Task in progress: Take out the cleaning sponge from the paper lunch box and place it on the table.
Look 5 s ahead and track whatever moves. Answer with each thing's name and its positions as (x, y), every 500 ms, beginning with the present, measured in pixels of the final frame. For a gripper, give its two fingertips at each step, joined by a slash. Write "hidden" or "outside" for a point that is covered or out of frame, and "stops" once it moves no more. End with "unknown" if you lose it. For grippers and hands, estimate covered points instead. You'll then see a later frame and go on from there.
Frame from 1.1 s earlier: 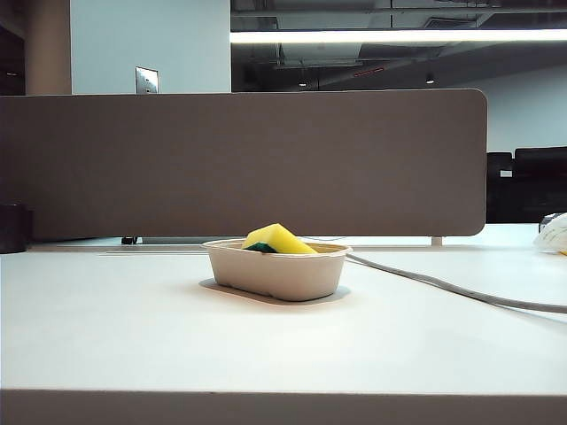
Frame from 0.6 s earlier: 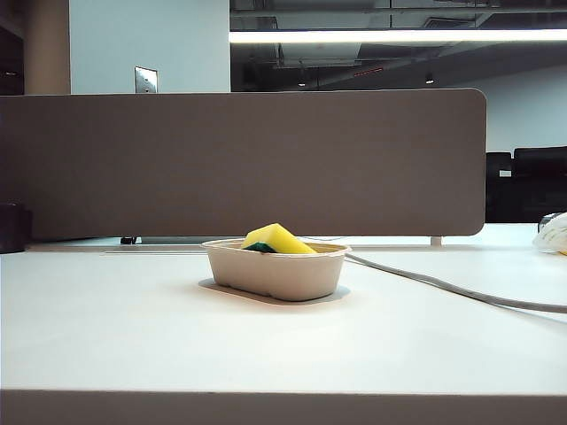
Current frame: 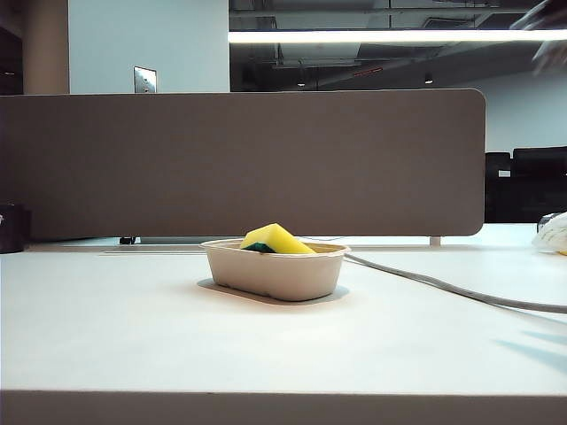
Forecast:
yellow and green sponge: (279, 248) (279, 248) (279, 248) (275, 259) (256, 175) (336, 151) (387, 258) (354, 320) stops
robot's right gripper: (522, 23)/(541, 53) (258, 176)/(311, 207) (239, 233)/(301, 240) (262, 246)/(265, 247) (235, 150)/(239, 151) (313, 136)/(316, 136) (362, 220)/(376, 220) (349, 198)/(394, 196) outside outside outside

